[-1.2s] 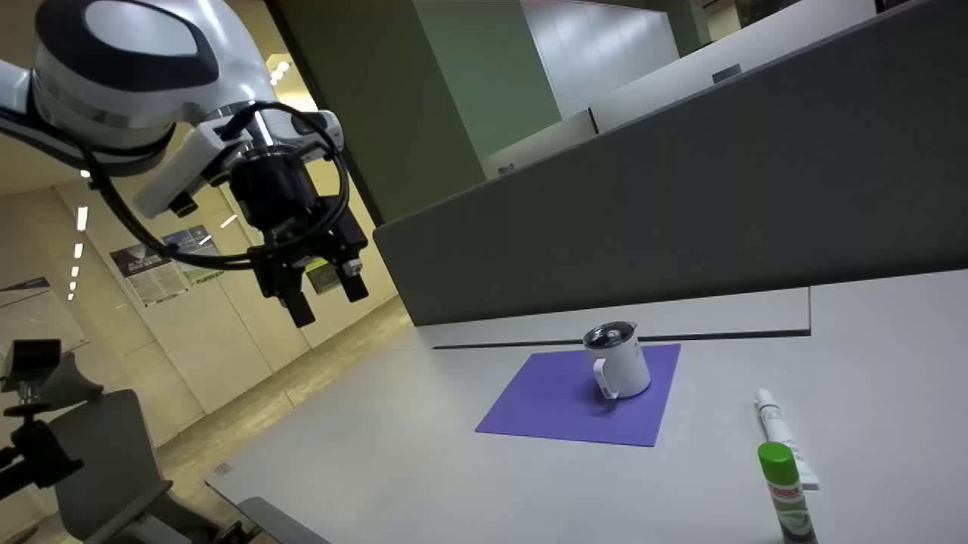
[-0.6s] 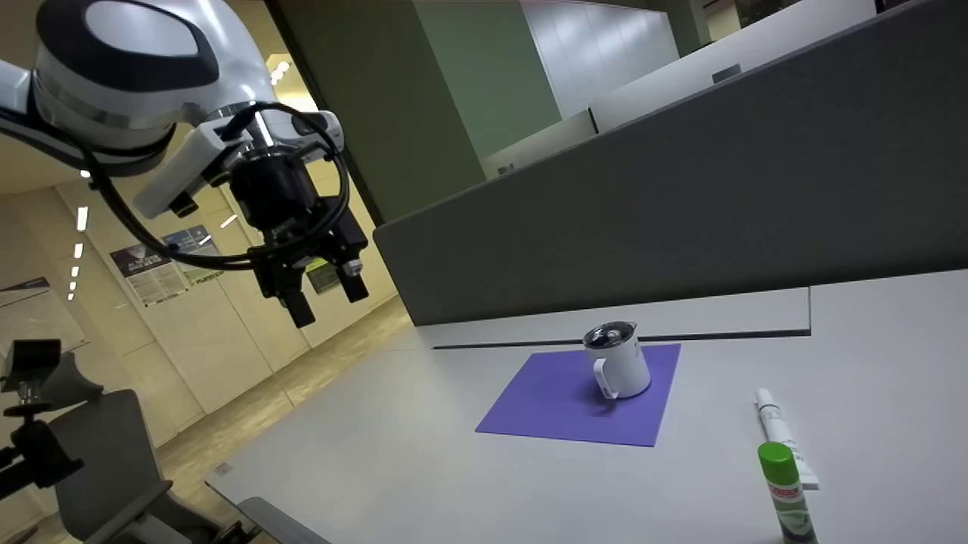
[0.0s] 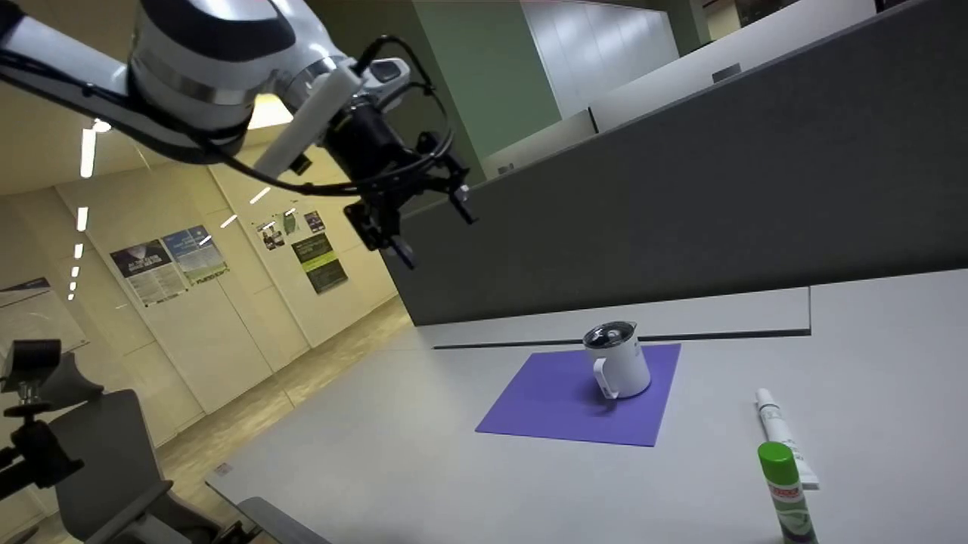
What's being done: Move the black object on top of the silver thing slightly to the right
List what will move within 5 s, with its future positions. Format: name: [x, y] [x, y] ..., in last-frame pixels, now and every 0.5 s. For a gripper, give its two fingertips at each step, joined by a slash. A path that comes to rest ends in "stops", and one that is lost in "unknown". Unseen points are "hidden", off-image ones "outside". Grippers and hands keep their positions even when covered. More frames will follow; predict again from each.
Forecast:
black two-finger gripper: [413, 267]/[470, 222] [520, 242]/[584, 201] [544, 237]/[609, 196] [547, 238]/[611, 198] [556, 253]/[605, 224] [573, 285]/[593, 275] [588, 313]/[593, 311] [596, 328]/[600, 326] [596, 334]/[601, 333] stops

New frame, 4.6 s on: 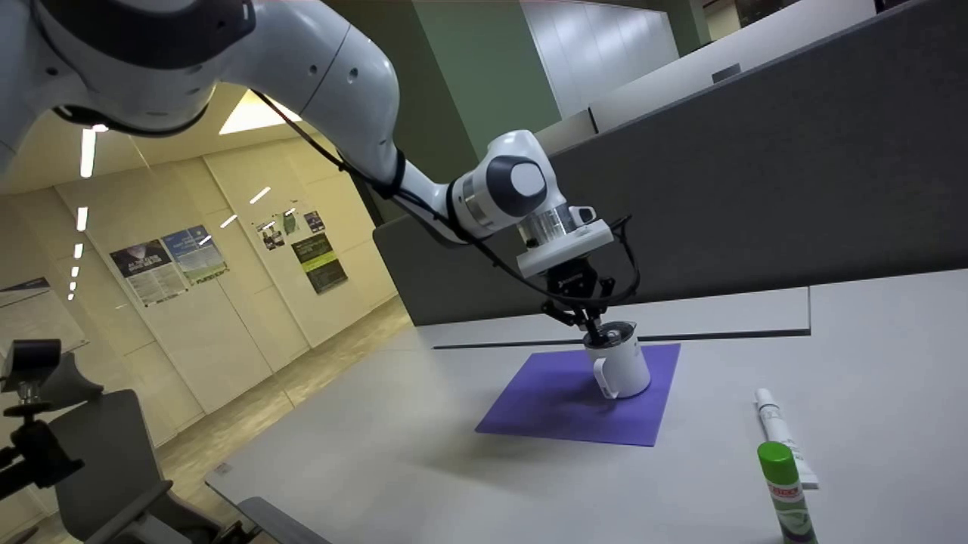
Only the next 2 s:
black two-finger gripper: [594, 338]/[599, 337] [596, 340]/[600, 338] [600, 337]/[605, 335] [597, 319]/[604, 317] [575, 257]/[605, 246]

